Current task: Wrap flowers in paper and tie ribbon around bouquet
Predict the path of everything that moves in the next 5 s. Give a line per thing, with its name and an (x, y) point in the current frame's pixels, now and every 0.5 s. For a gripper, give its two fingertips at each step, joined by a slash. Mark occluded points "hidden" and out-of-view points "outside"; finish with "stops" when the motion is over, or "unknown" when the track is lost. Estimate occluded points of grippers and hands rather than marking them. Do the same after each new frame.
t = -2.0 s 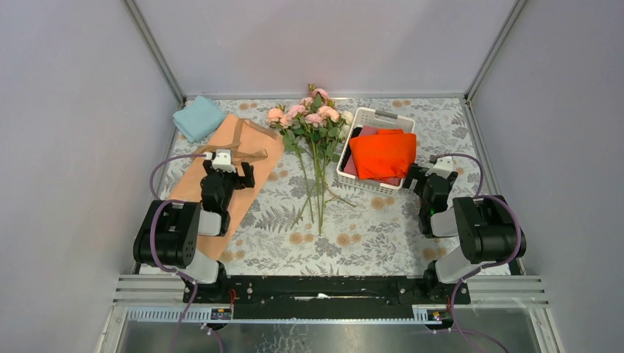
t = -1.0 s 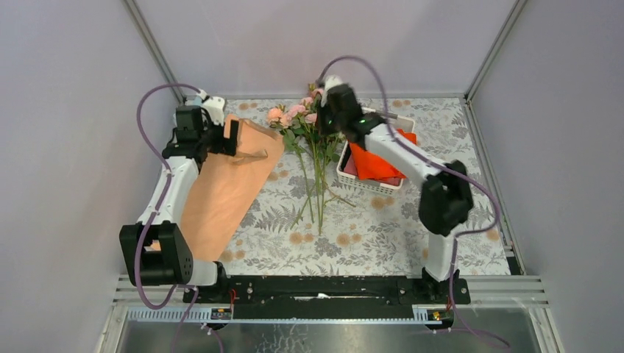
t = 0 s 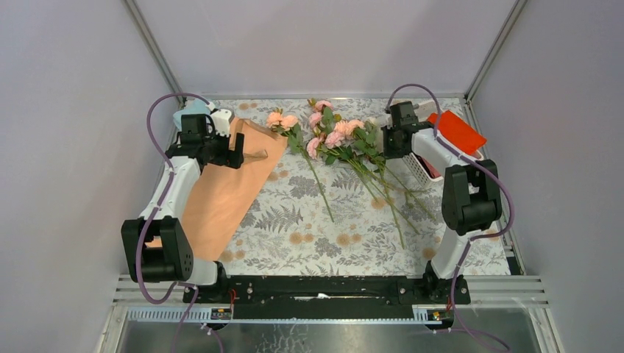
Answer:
white plastic basket: (439, 143) (444, 144) (462, 145) (468, 147) (475, 147) stops
red-orange folded cloth: (450, 141) (453, 139) (475, 146) (485, 148) stops
tan ribbon: (238, 145) (238, 145) (238, 145) (238, 145) (238, 145) (238, 145) (238, 145) (238, 145) (238, 145) (238, 145) (265, 135)
pink rose stem with bud: (358, 171) (358, 171) (358, 171) (358, 171) (358, 171) (361, 171) (393, 169) (427, 175) stops
peach rose stem: (302, 154) (302, 154) (302, 154) (302, 154) (302, 154) (305, 152) (339, 146) (390, 144) (393, 146) stops
peach rose stem: (374, 174) (374, 174) (374, 174) (374, 174) (374, 174) (374, 174) (401, 172) (434, 174) stops
rust-brown flower stem: (364, 166) (364, 166) (364, 166) (364, 166) (364, 166) (364, 166) (393, 163) (427, 164) stops
pink rose stem: (346, 142) (346, 142) (346, 142) (346, 142) (346, 142) (348, 142) (376, 141) (418, 146) (422, 149) stops
white flower stem: (382, 168) (382, 168) (382, 168) (382, 168) (382, 168) (382, 168) (410, 170) (442, 176) stops
robot's left gripper: (218, 152)/(243, 159) (219, 155)/(243, 161) (218, 157)/(242, 163) (219, 158)/(244, 164) (219, 157)/(243, 162) (219, 157)/(243, 162) (219, 158)/(243, 164) (218, 158)/(243, 164) (192, 166)/(218, 174) (155, 189)/(182, 190) (148, 211)/(174, 211)
robot's right gripper: (386, 157)/(387, 157) (396, 145)/(396, 145) (427, 124)/(427, 124) (431, 155)/(431, 155) (370, 145)/(393, 141) (288, 161)/(303, 150) (319, 146)/(322, 145) (401, 140)/(404, 140) (362, 128)/(384, 125) (264, 158)/(281, 152) (253, 160)/(266, 156)

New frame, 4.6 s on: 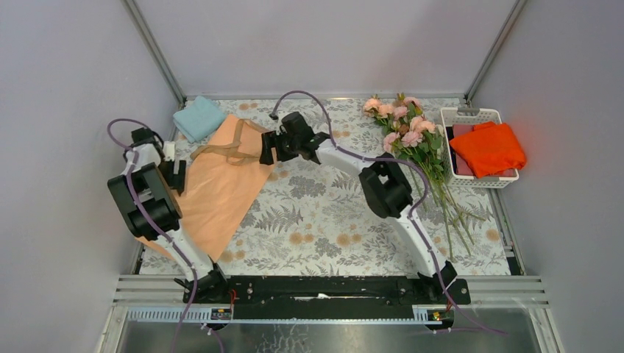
orange and tan wrapping paper: (218, 186) (221, 186) (223, 185) (254, 178) (281, 168) (286, 165) (287, 165) (284, 172) (281, 180) (280, 178) (262, 168)
tan ribbon: (238, 145) (269, 133) (301, 121) (384, 112) (400, 146) stops
robot's left gripper: (150, 193)/(178, 193) (149, 211)/(175, 211) (170, 211)/(170, 211) (203, 200)/(203, 200) (239, 187)/(239, 187) (248, 188)/(248, 188) (249, 188)/(249, 188) (227, 155)/(246, 161) (255, 155)/(261, 184) (264, 164)/(270, 173) (214, 128)/(214, 128)
robot's right gripper: (261, 161)/(277, 156) (252, 158)/(263, 156) (271, 154)/(271, 154) (434, 77)/(434, 77) (404, 133)/(435, 132) (317, 228)/(329, 207) (308, 224)/(314, 197) (295, 187)/(295, 187) (293, 162)/(293, 162) (291, 157)/(291, 157) (330, 134)/(353, 124)

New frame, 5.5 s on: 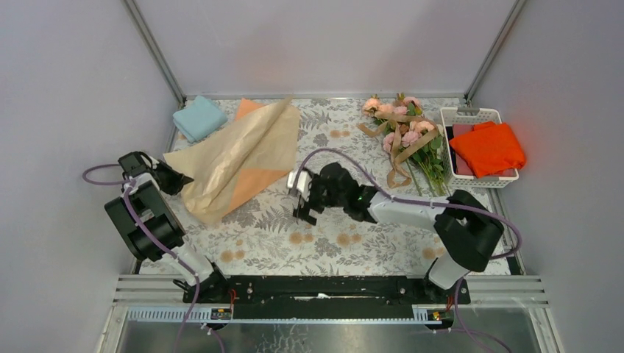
orange and tan wrapping paper: (239, 158) (239, 160) (252, 156) (274, 150) (283, 163) (292, 177) stops
tan ribbon: (399, 142) (399, 142) (399, 142) (399, 143) (400, 144) (401, 145) (401, 145) (399, 133) (390, 116) (386, 139) (369, 133)
pink rose stem with bud: (427, 175) (427, 175) (427, 175) (427, 175) (427, 175) (427, 175) (427, 173) (415, 149) (397, 115) (385, 134) (380, 127)
robot's left gripper: (190, 177)/(190, 177) (190, 177)/(190, 177) (189, 174)/(189, 174) (213, 135)/(213, 135) (214, 164)/(216, 163) (196, 161)/(216, 150) (215, 150)/(237, 148) (217, 151)/(239, 151) (216, 150)/(239, 150) (238, 146)/(259, 153) (300, 134)/(314, 151)
robot's right gripper: (295, 213)/(300, 186) (279, 197)/(279, 170) (276, 191)/(276, 191) (308, 201)/(308, 201) (316, 214)/(327, 188) (427, 162)/(436, 164) (428, 181)/(434, 181) (443, 145)/(443, 145) (398, 132)/(398, 132) (379, 143)/(379, 143) (377, 146)/(377, 146)

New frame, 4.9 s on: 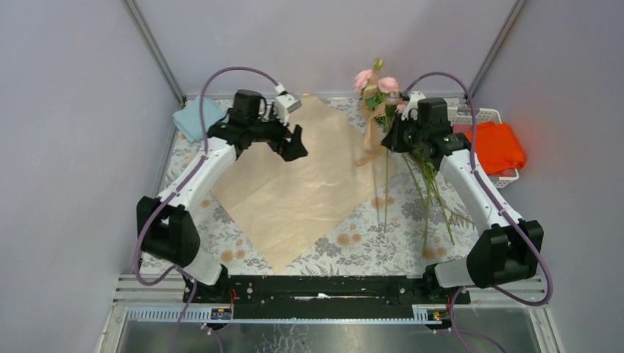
tan ribbon: (371, 135) (350, 122) (353, 123) (355, 127) (352, 116) (323, 95) (239, 45) (156, 76) (172, 124) (178, 159) (178, 164)
pink rose stem with bud: (382, 129) (366, 117) (366, 119) (370, 125) (360, 171) (347, 183) (368, 142) (326, 112) (300, 132) (283, 144) (283, 144)
robot's left gripper: (291, 135)/(306, 151) (319, 128)/(330, 146) (340, 121)/(347, 139) (347, 125)/(347, 125) (360, 42)/(360, 42) (314, 20)/(314, 20) outside (161, 66)/(161, 66) (143, 137)/(143, 137) (129, 157)/(154, 167) (178, 146)/(205, 156)
robot's right gripper: (384, 142)/(384, 142) (365, 139)/(365, 139) (363, 141)/(363, 141) (368, 140)/(368, 140) (357, 191)/(357, 191) (352, 197)/(352, 197) (381, 155)/(381, 155) (315, 118)/(315, 118) (283, 133)/(297, 134) (361, 140)/(375, 137) (390, 143)/(399, 142)

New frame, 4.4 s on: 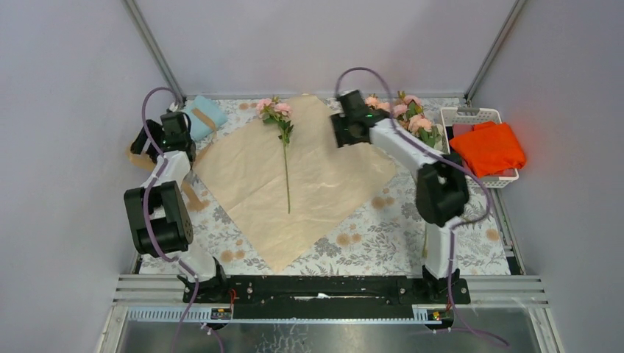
tan ribbon: (177, 158) (178, 163) (178, 168) stops
peach rose stem: (395, 146) (396, 143) (397, 141) (374, 140) (333, 141) (293, 141) (302, 144) stops
peach rose stem: (425, 176) (425, 176) (425, 176) (425, 176) (425, 176) (425, 176) (425, 176) (425, 176) (424, 175) (415, 166) (419, 155)
rust-brown flower stem: (423, 164) (423, 164) (423, 164) (423, 164) (423, 164) (423, 164) (423, 164) (423, 164) (420, 164) (413, 160) (408, 157)
pink rose stem: (423, 151) (423, 151) (423, 151) (423, 151) (423, 151) (423, 151) (423, 151) (423, 151) (422, 150) (412, 140) (405, 135)
white flower stem: (438, 177) (438, 177) (438, 177) (438, 177) (438, 177) (438, 177) (438, 177) (438, 177) (436, 176) (431, 172) (420, 168)
robot's left gripper: (129, 151)/(150, 160) (171, 147)/(198, 157) (197, 156)/(222, 165) (205, 159)/(229, 169) (211, 159)/(235, 169) (211, 160)/(235, 170) (213, 164)/(236, 173) (216, 165)/(239, 174) stops
robot's right gripper: (340, 143)/(356, 139) (392, 146)/(401, 145) (390, 136)/(400, 135) (395, 135)/(395, 135) (359, 99)/(359, 99) (287, 139)/(295, 140) (383, 121)/(394, 121) (426, 174)/(436, 173) (435, 184)/(442, 185) (430, 177)/(437, 177) (416, 169)/(416, 169)

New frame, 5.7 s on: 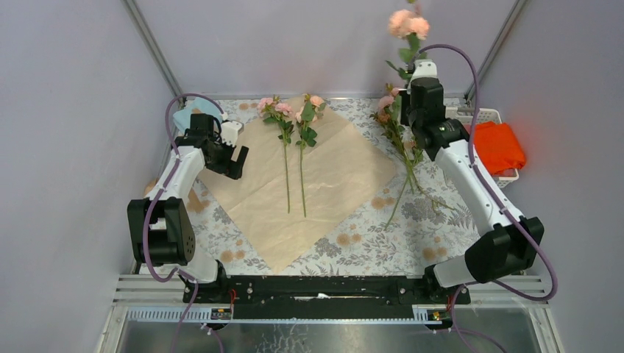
peach rose stem: (410, 76) (298, 125) (267, 161) (265, 163) (265, 163) (265, 163) (265, 163) (265, 163) (265, 163) (267, 161) (272, 158)
rust-brown flower stem: (405, 154) (405, 154) (405, 154) (403, 153) (408, 146) (416, 141) (385, 144) (322, 133) (286, 132) (287, 139) (289, 137)
pink rose stem: (401, 133) (401, 133) (401, 133) (400, 132) (408, 124) (419, 121) (414, 137) stops
white flower stem: (411, 166) (411, 166) (411, 166) (408, 167) (413, 166) (417, 167) (401, 176) stops
robot's left gripper: (218, 165)/(241, 175) (219, 167)/(241, 176) (219, 168)/(242, 177) (219, 169)/(242, 178) (219, 169)/(242, 178) (219, 169)/(242, 178) (219, 169)/(242, 178) (237, 143)/(256, 153) (233, 158)/(254, 159) (251, 161)/(264, 160) (268, 147)/(280, 148)
robot's right gripper: (409, 108)/(410, 108) (277, 155)/(281, 155) (363, 127)/(383, 125) (398, 158)/(404, 157) (411, 144)/(411, 144) (417, 141)/(419, 140) (407, 149)/(407, 149) (328, 93)/(328, 93) (306, 138)/(319, 138) (412, 154)/(425, 159) (415, 159)/(421, 161)

